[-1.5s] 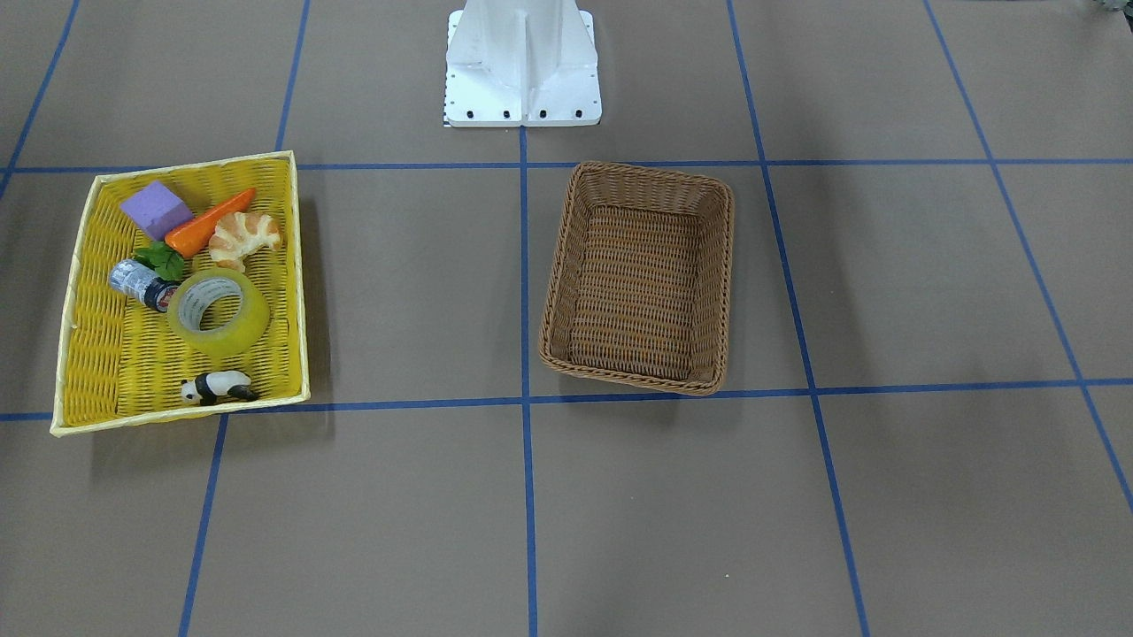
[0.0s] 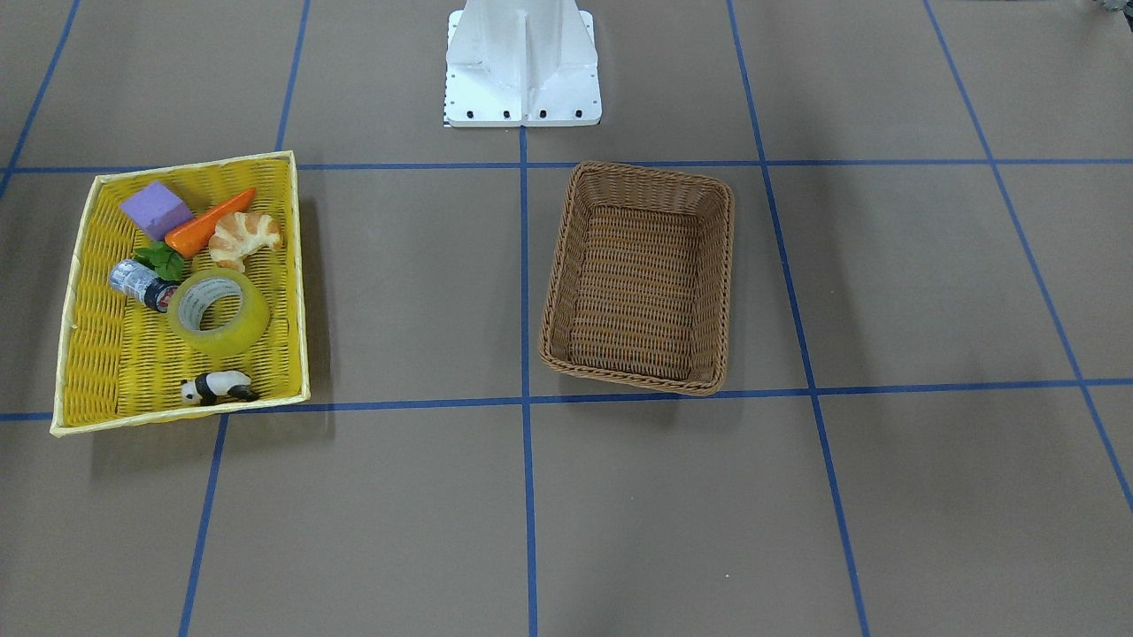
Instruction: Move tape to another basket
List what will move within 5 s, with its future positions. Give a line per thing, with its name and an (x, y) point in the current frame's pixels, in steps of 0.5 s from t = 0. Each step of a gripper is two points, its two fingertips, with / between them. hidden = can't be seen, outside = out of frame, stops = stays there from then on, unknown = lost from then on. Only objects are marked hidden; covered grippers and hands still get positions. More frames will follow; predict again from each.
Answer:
yellow tape roll: (218, 311) (218, 311) (218, 311) (218, 311) (218, 311) (218, 311) (218, 311) (218, 311) (218, 310) (218, 309) (254, 294)
robot's right gripper: outside outside outside outside (14, 366)/outside (131, 343)/(63, 393) (184, 325)/(127, 375) (201, 318)/(147, 366) (209, 315)/(157, 360) (195, 330)/(171, 351) (190, 331)/(178, 342)

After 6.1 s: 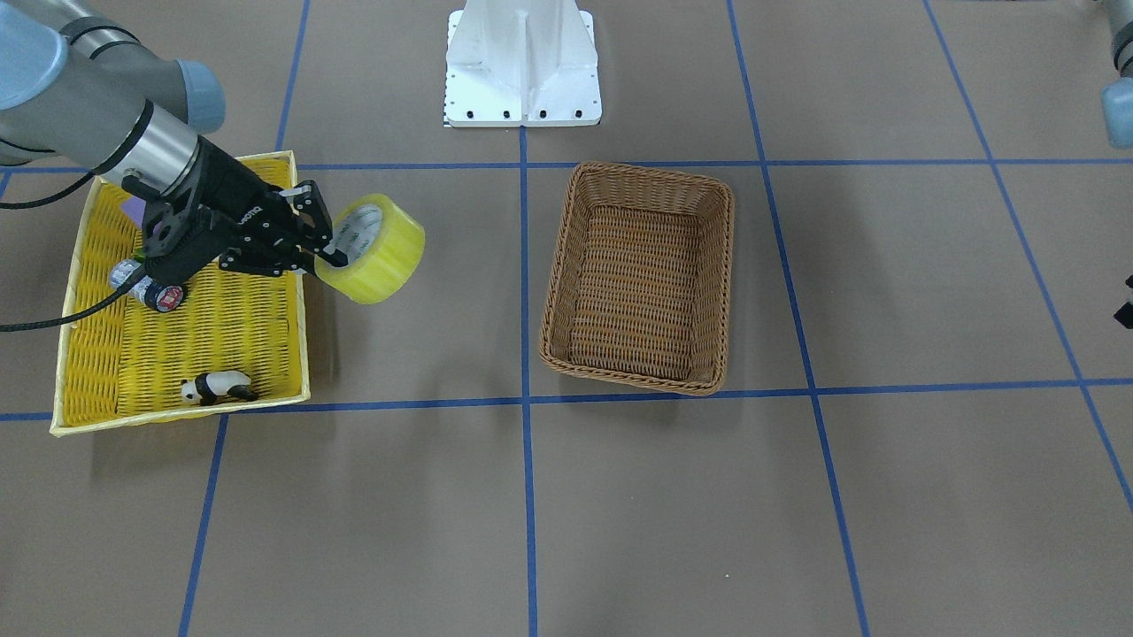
yellow tape roll: (370, 250) (442, 196) (510, 143) (541, 94) (568, 50) (577, 38) (585, 28) stops
robot's left gripper: outside/(1129, 322) (987, 351)/(959, 359) (824, 303)/(817, 314) (758, 224)/(751, 233) (727, 161)/(713, 146) (714, 150)/(724, 111) (685, 127)/(711, 81) (674, 91)/(713, 53) (643, 62)/(682, 26) (619, 34)/(654, 1) (606, 18)/outside
robot's right gripper: (341, 272)/(328, 282) (437, 225)/(427, 234) (492, 169)/(485, 179) (513, 132)/(506, 143) (555, 70)/(548, 84) (567, 53)/(560, 69) (572, 46)/(566, 62) stops

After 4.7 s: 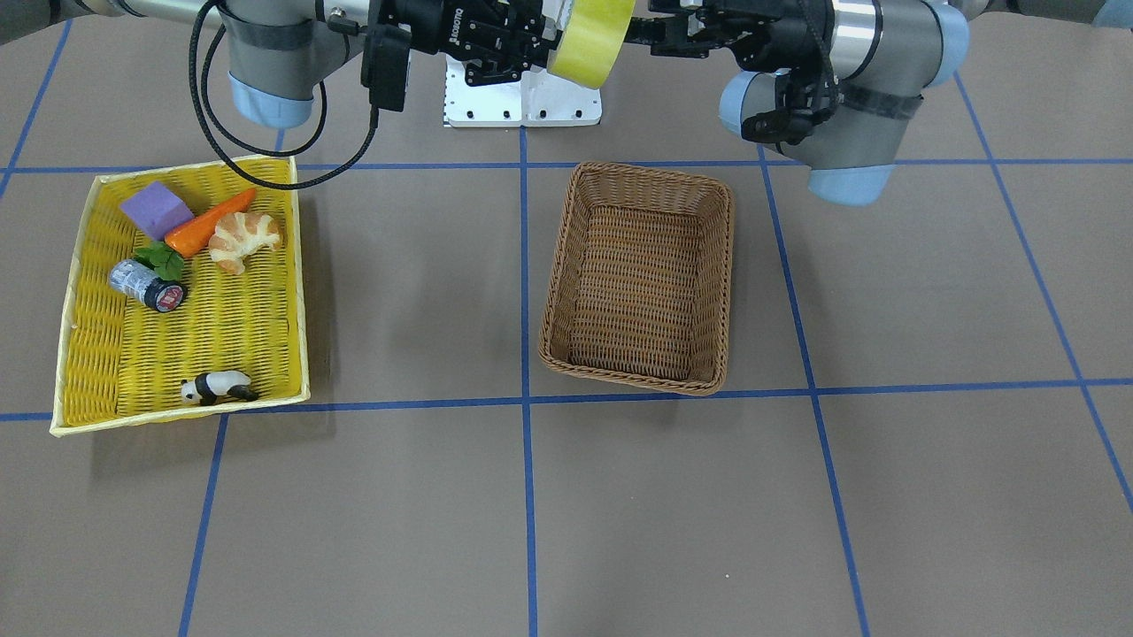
yellow tape roll: (589, 34) (588, 34) (588, 33) (588, 32) (584, 28) (584, 30) (585, 37) (597, 81) (613, 143) (630, 205) (646, 224)
robot's left gripper: (614, 27)/outside (599, 17)/outside (589, 14)/outside (585, 10)/outside (588, 15)/(602, 2) (590, 16)/(600, 7) (589, 16)/(596, 9) (582, 64)/(584, 57) (579, 154)/(575, 147) (597, 209)/(588, 202) (638, 207)/(625, 201)
robot's right gripper: (576, 53)/(569, 69) (576, 54)/(569, 70) (576, 53)/(569, 69) (576, 52)/(569, 68) (573, 50)/(566, 65) (573, 32)/(559, 69) (565, 13)/(542, 79) (510, 70)/(481, 136) (421, 201)/(365, 257) (308, 294)/(224, 337) (198, 330)/(90, 366)

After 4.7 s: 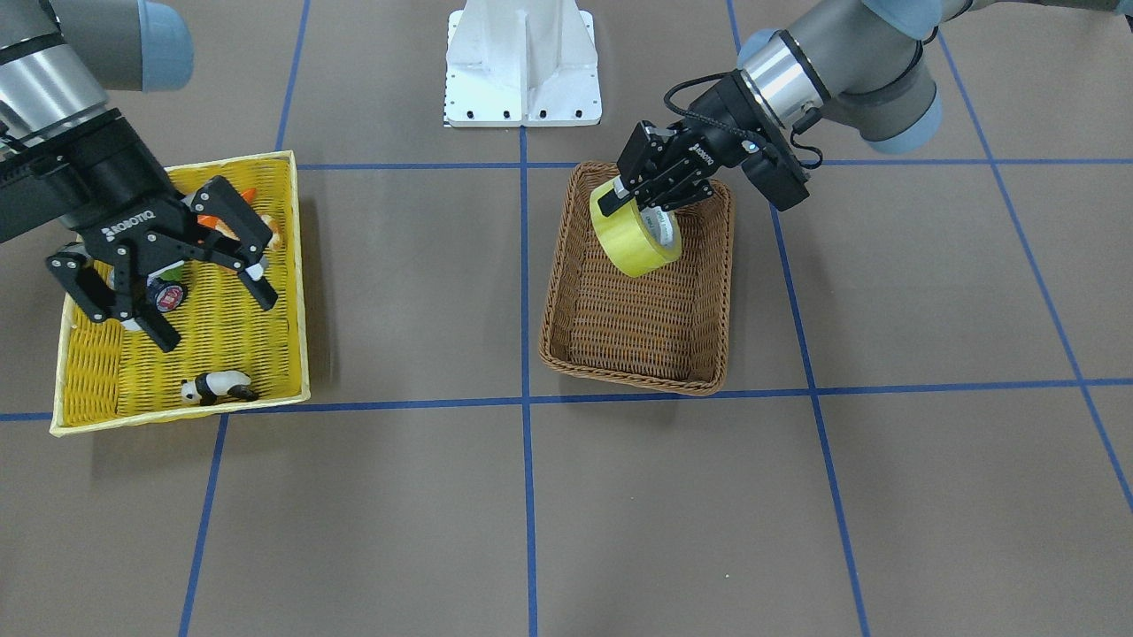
yellow tape roll: (635, 227) (652, 222) (668, 218) (668, 226) (651, 245) (644, 253) stops
robot's left gripper: (613, 218)/(602, 211) (638, 204)/(624, 198) (643, 214)/(629, 211) (638, 225)/(624, 224) (628, 248)/(612, 247) (678, 228)/(618, 225) (855, 240)/(779, 235) (1083, 229)/(1002, 231) outside outside outside
robot's right gripper: (268, 312)/(176, 353) (150, 337)/(32, 373) outside outside outside outside outside outside outside outside outside

